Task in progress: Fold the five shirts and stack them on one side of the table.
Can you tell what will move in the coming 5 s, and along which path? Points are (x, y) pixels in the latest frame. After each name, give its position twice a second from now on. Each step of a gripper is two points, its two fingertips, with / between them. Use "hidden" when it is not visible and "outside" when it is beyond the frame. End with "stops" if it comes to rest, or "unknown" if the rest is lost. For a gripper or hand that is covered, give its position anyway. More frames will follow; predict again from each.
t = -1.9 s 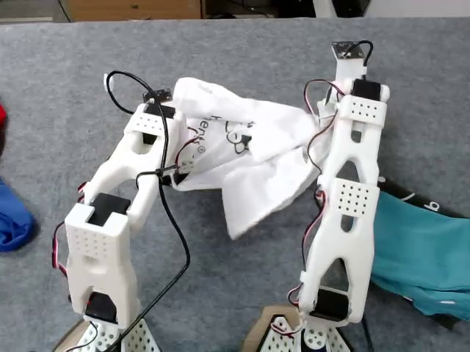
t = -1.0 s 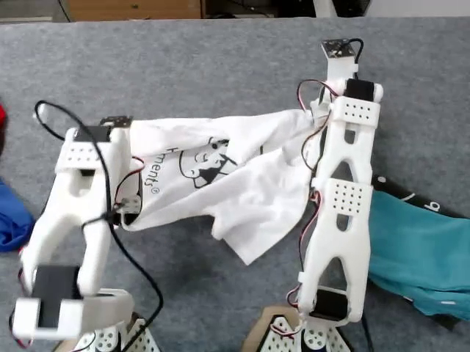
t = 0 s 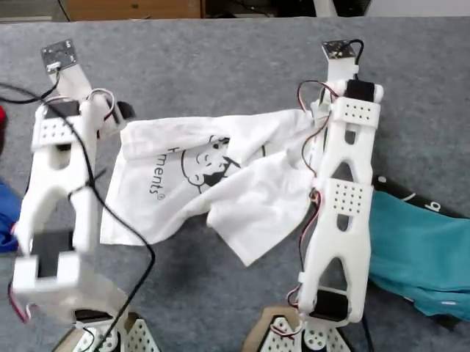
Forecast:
left gripper: (134, 116)/(94, 136) (142, 130)/(110, 139) (135, 125)/(122, 129) (135, 123)/(129, 125) stops
right gripper: (325, 121)/(331, 122) (325, 121)/(331, 122) (325, 121)/(331, 122) (314, 116)/(328, 115) (267, 110)/(292, 102) (231, 134)/(256, 124) (228, 137)/(248, 128) (225, 140)/(241, 133) (223, 142)/(235, 137) (231, 130)/(237, 128) (238, 128)/(245, 126)

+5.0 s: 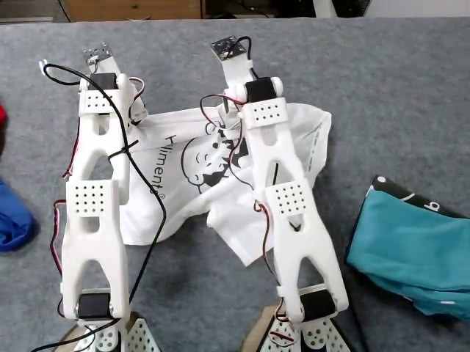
right gripper: (238, 128)/(245, 126) (246, 113)/(252, 111) (251, 103)/(257, 101) (256, 108)/(263, 106) (259, 133)/(266, 133) (263, 128)/(275, 126) (257, 104)/(282, 95) (245, 122)/(267, 116) (257, 137)/(276, 133) (266, 155)/(283, 152) (267, 173)/(284, 167)

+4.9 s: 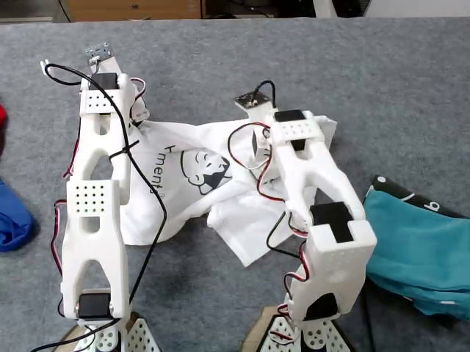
white printed T-shirt: (224, 180) (224, 179) (224, 179) (224, 179) (224, 179) (224, 179) (224, 179) (229, 167) (234, 154) (245, 138) (258, 167)
left gripper: (137, 125)/(131, 128) (137, 125)/(131, 128) (137, 125)/(131, 128) (137, 125)/(131, 128) (137, 125)/(131, 128) (137, 125)/(131, 128) (137, 125)/(131, 128) (141, 104)/(135, 107) (146, 83)/(139, 86) (134, 55)/(126, 59) (80, 84)/(69, 89)
right gripper: (269, 175)/(286, 169) (255, 166)/(273, 160) (241, 157)/(260, 151) (237, 161)/(255, 156) (236, 165)/(251, 160) (240, 164)/(250, 160) (245, 163)/(252, 161) (272, 112)/(280, 109) (300, 61)/(309, 57) (371, 40)/(381, 38) (458, 129)/(466, 132)

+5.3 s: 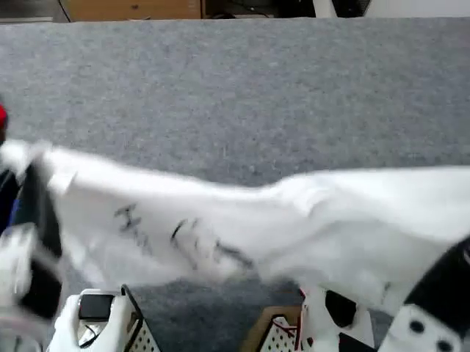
white printed T-shirt: (257, 229) (244, 192) (230, 155) (222, 140) (222, 158) (222, 175) (224, 184) (227, 186) stops
left gripper: (33, 163)/(21, 169) (55, 116)/(44, 121) (77, 70)/(67, 73) (95, 58)/(86, 60) (107, 97)/(99, 99) (119, 137)/(112, 138) (126, 174)/(119, 175) (128, 196)/(121, 197) (127, 197)/(120, 198) (128, 203)/(121, 204) (130, 206)/(119, 208)
right gripper: (464, 241)/(469, 246) (414, 151)/(421, 155) (364, 62)/(373, 63) (331, 25)/(341, 25) (323, 67)/(333, 65) (315, 108)/(325, 106) (317, 162)/(325, 159) (322, 207)/(330, 205) (324, 222)/(331, 220) (323, 223)/(331, 220) (321, 223)/(336, 206)

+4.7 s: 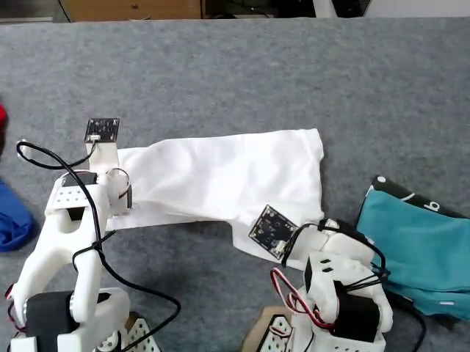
white printed T-shirt: (228, 188) (228, 188) (229, 190) (230, 194) (231, 198) (231, 198) (231, 198) (230, 197) (228, 193) (226, 190) (223, 188)
left gripper: (128, 207)/(121, 208) (131, 206)/(117, 208) (100, 177)/(81, 186) (101, 156)/(80, 169) (127, 152)/(112, 163) (124, 157)/(115, 163) (123, 157)/(115, 162) (122, 154)/(114, 158) (122, 150)/(114, 154) (121, 147)/(113, 149) (151, 149)/(144, 149)
right gripper: (322, 223)/(330, 220) (320, 223)/(340, 197) (325, 233)/(344, 204) (328, 227)/(350, 202) (322, 191)/(350, 170) (309, 158)/(336, 131) (299, 153)/(323, 133) (295, 155)/(312, 142) (293, 149)/(308, 139) (291, 143)/(305, 135) (286, 153)/(310, 133)

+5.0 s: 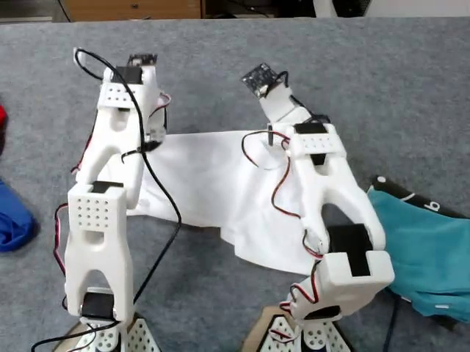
left gripper: (151, 149)/(144, 149) (148, 174)/(141, 172) (140, 190)/(134, 188) (136, 205)/(129, 203) (139, 194)/(130, 192) (140, 192)/(130, 192) (132, 221)/(124, 219) (130, 206)/(116, 207) (125, 175)/(111, 178) (116, 155)/(109, 158) (115, 134)/(108, 136)
right gripper: (286, 153)/(310, 133) (287, 154)/(311, 136) (286, 153)/(310, 136) (286, 153)/(310, 136) (286, 153)/(310, 136) (286, 153)/(310, 136) (286, 153)/(310, 136) (288, 149)/(313, 133) (299, 148)/(320, 135) (316, 151)/(330, 142) (311, 145)/(319, 141)

